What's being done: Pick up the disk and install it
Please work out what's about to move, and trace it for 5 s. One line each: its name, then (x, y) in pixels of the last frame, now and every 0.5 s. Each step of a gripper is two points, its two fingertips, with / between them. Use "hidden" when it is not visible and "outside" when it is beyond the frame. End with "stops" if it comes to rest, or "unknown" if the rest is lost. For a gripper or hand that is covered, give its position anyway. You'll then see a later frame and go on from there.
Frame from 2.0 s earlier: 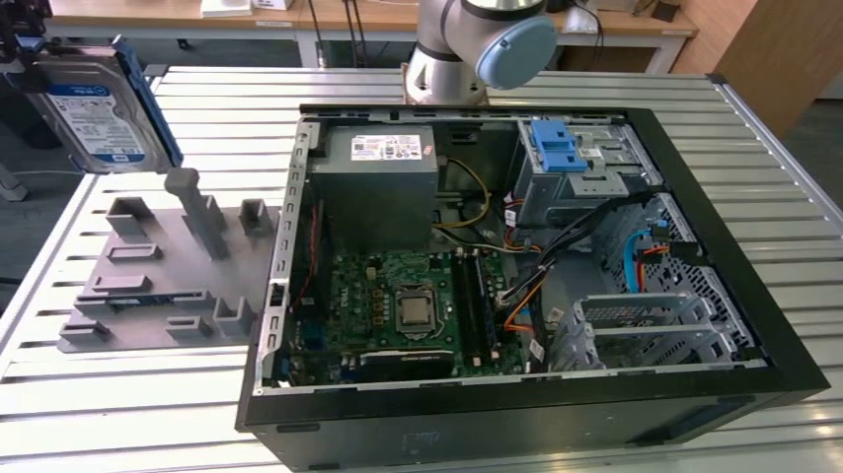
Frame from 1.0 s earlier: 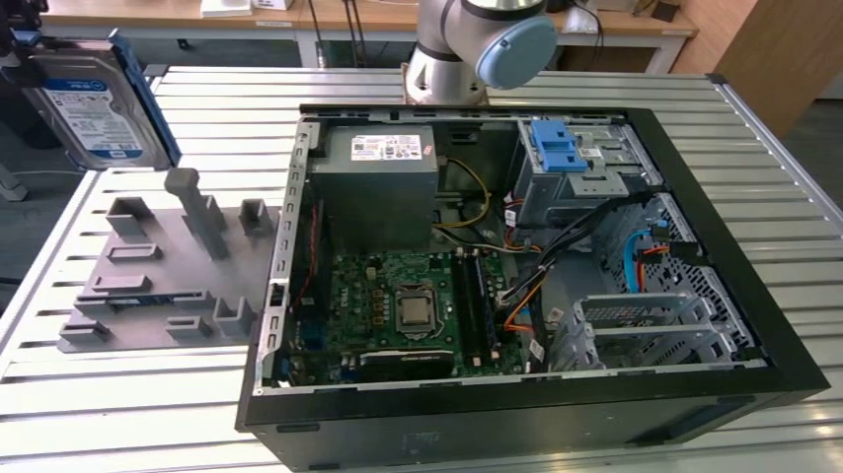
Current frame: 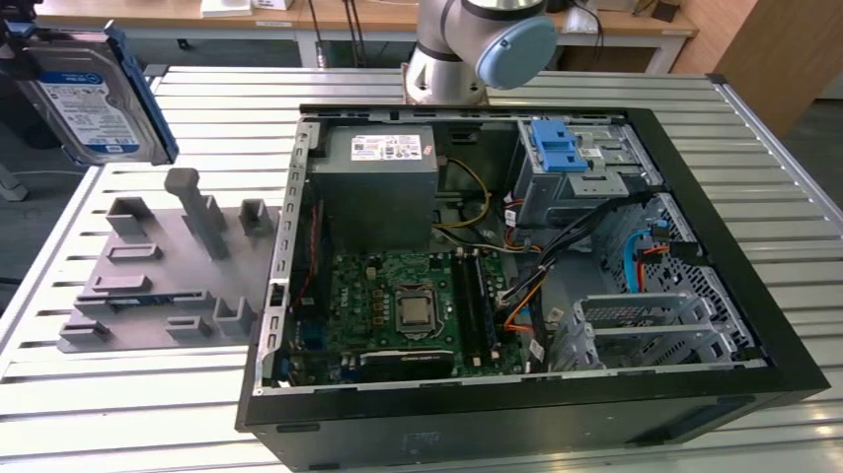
hard disk in blue caddy: (92, 100) (90, 98) (89, 96) (87, 95) (85, 91) (83, 88) (81, 85) (78, 81) (76, 77) (73, 73) (71, 69)
gripper: (45, 65)/(31, 81) (44, 63)/(30, 79) (43, 61)/(28, 77) (41, 58)/(26, 74) (39, 55)/(24, 71) (37, 52)/(22, 68) (35, 49)/(20, 64) (32, 46)/(17, 61) (30, 43)/(15, 58) (28, 40)/(13, 55) (24, 34)/(8, 49)

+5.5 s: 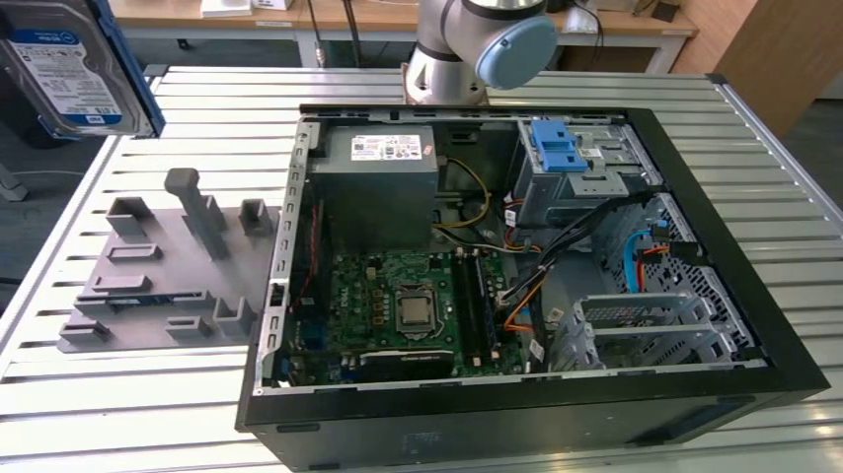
gripper: (19, 26)/(3, 41) (16, 21)/outside (15, 20)/outside (16, 20)/outside (18, 20)/(1, 35) (17, 18)/(0, 33) (15, 15)/outside stops

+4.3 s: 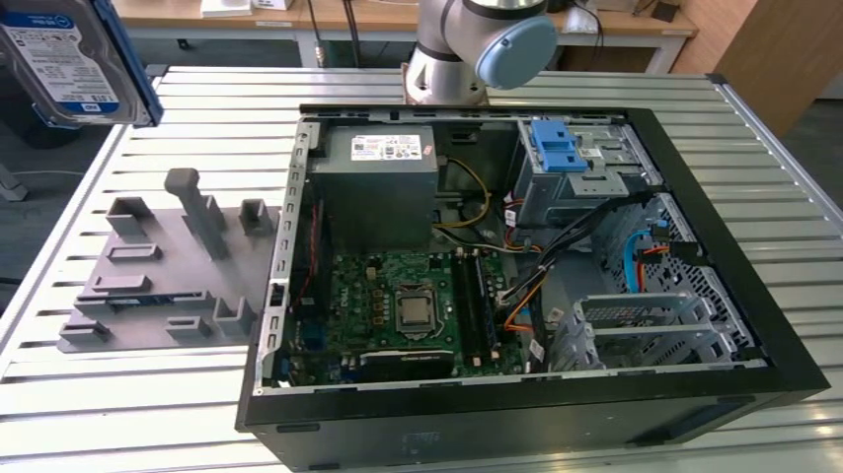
hard disk in blue caddy: (62, 51) (64, 51) (64, 51) (64, 49) (60, 44) (55, 35) (52, 32) (49, 30) (46, 33) stops
gripper: (13, 9)/outside (14, 9)/outside (14, 9)/outside (13, 7)/outside (8, 0)/outside outside outside outside outside stops

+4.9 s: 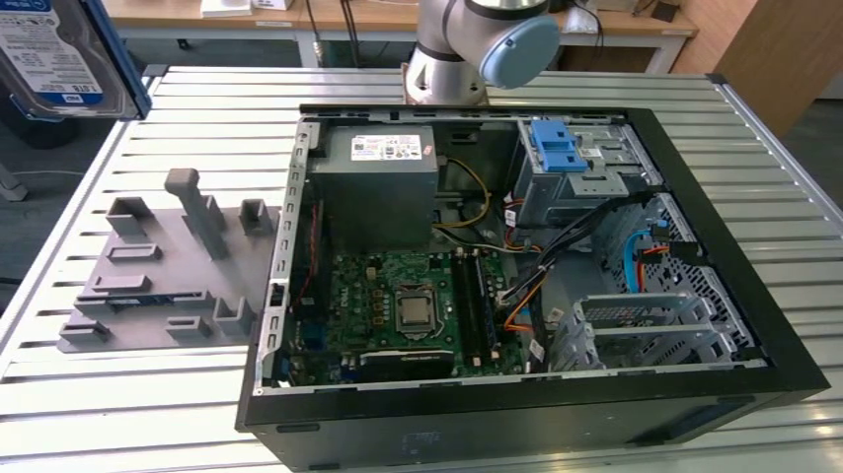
hard disk in blue caddy: (42, 38) (46, 38) (50, 38) (53, 38) (55, 38) (56, 38) (58, 38) (59, 38) (62, 38) stops

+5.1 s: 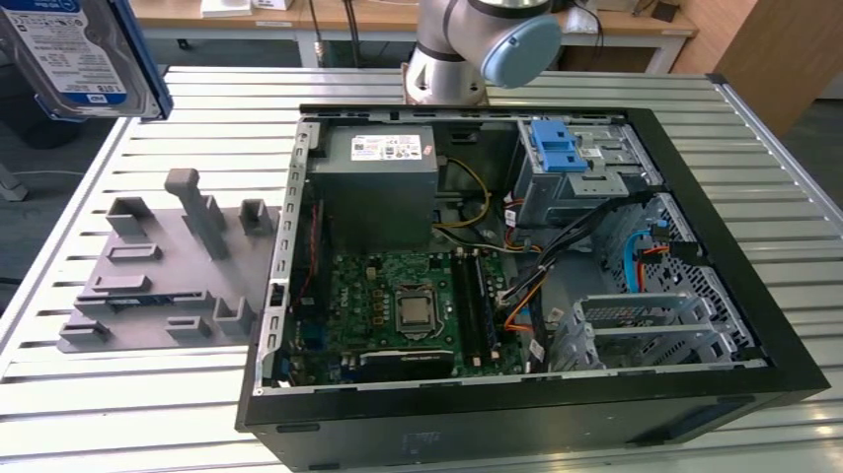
hard disk in blue caddy: (69, 38) (71, 38) (75, 38) (76, 38) (79, 38) (82, 38) (83, 38) (88, 38) (97, 38) (105, 38) (110, 38)
gripper: outside outside outside/(2, 7) outside/(5, 7) outside/(6, 7) outside/(10, 7) outside/(12, 7) outside/(17, 7) outside/(27, 7) outside/(39, 7) outside/(45, 7)

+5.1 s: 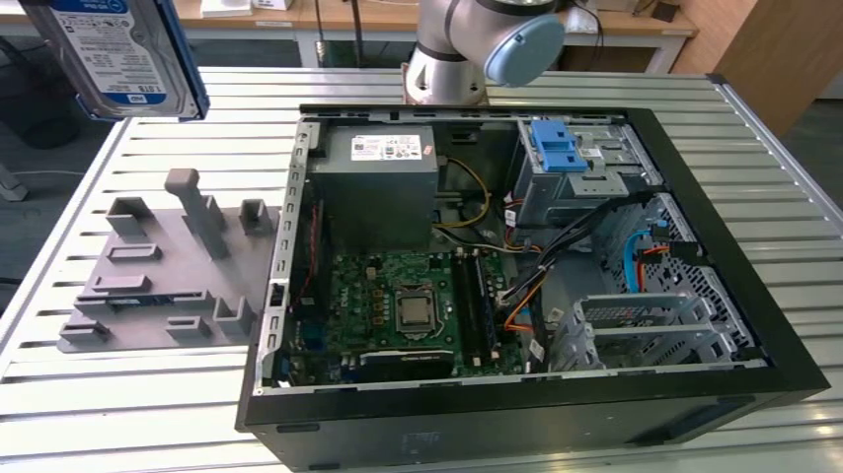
hard disk in blue caddy: (111, 38) (112, 38) (114, 38) (116, 38) (115, 41) (115, 44) (114, 47) (112, 51) stops

